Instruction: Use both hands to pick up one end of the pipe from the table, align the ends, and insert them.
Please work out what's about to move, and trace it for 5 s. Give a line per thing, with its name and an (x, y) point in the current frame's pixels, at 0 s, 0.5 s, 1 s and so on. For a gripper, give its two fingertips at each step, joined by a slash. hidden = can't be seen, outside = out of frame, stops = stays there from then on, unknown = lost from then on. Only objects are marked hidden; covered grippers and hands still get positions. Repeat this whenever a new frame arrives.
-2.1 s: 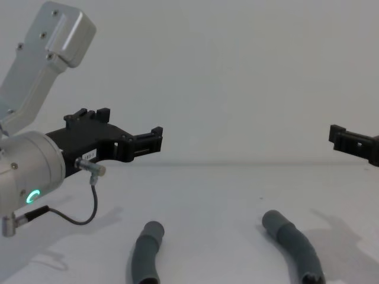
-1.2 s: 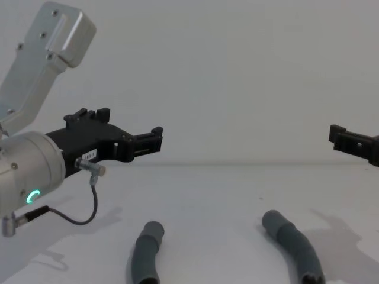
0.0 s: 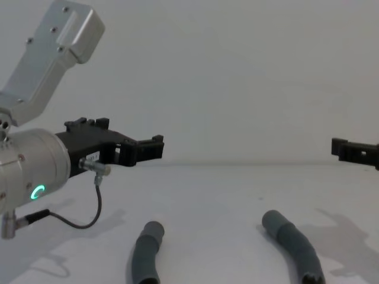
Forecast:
gray corrugated pipe with white connector: (146, 251) (146, 251) (146, 251) (146, 251) (146, 251) (146, 251) (147, 251) (150, 251) (153, 246) (150, 227) (132, 181)
robot's left gripper: (107, 124)/(158, 142) (113, 152)/(165, 171) (119, 179)/(176, 197) (121, 197)/(183, 211) (120, 218)/(185, 231) (114, 237)/(178, 248) (118, 247)/(181, 257) (134, 248)/(178, 255) (146, 247)/(173, 251) (144, 220)/(161, 224) (126, 172)/(141, 178)
robot's right gripper: (333, 145)/outside (326, 175)/(371, 167) (322, 191)/(366, 183) (321, 196)/(365, 188) stops

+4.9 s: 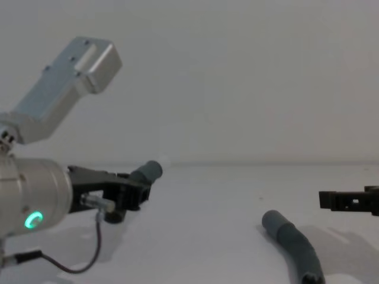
gray corrugated pipe with white connector: (134, 187) (129, 161) (135, 154) (141, 163) (143, 166) (145, 170) (148, 173) (148, 174) (145, 175) stops
gray corrugated pipe with open socket: (297, 246) (297, 246) (297, 246) (297, 246) (297, 246) (297, 246) (297, 246) (297, 246) (297, 246) (299, 246) (302, 233)
robot's left gripper: (128, 180)/(144, 185) (125, 153)/(139, 159) (134, 147)/(144, 154) (141, 158)/(148, 167) (140, 166)/(144, 175) (143, 166)/(146, 175) (149, 168)/(152, 177) (149, 170)/(153, 178) (146, 170)/(150, 179) stops
robot's right gripper: (320, 198)/(364, 190) (320, 198)/(364, 190) (315, 198)/(359, 188) (299, 202)/(344, 187) (287, 224)/(333, 205) (273, 234)/(320, 215) (268, 235)/(316, 218) (270, 238)/(318, 223) (275, 242)/(307, 231) (285, 245)/(296, 240) (285, 229)/(295, 224)

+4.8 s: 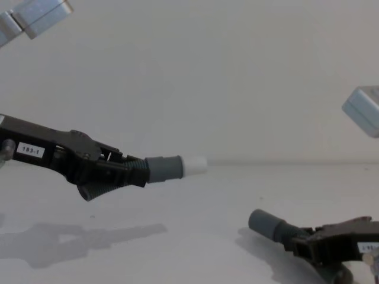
gray corrugated pipe with white connector: (140, 173) (151, 175) (157, 176) (162, 178) (172, 183) (181, 187) (185, 190) stops
gray corrugated pipe with open socket: (302, 244) (302, 217) (315, 210) (338, 213) (351, 214) (349, 206) (350, 204) (350, 205) (342, 202) (334, 199) (329, 195)
robot's left gripper: (141, 168)/(146, 177) (151, 170)/(155, 179) (159, 172)/(162, 182) (160, 173)/(162, 183) (172, 177)/(173, 187) (182, 183)/(182, 194) (185, 185)/(185, 195) stops
robot's right gripper: (285, 239)/(296, 234) (284, 213)/(293, 207) (291, 203)/(298, 194) (329, 217)/(331, 205) (345, 221)/(345, 208) (337, 207)/(337, 194) (342, 209)/(341, 195) (343, 210)/(341, 195) (333, 207)/(331, 192) (325, 202)/(323, 188) (321, 199)/(319, 184)

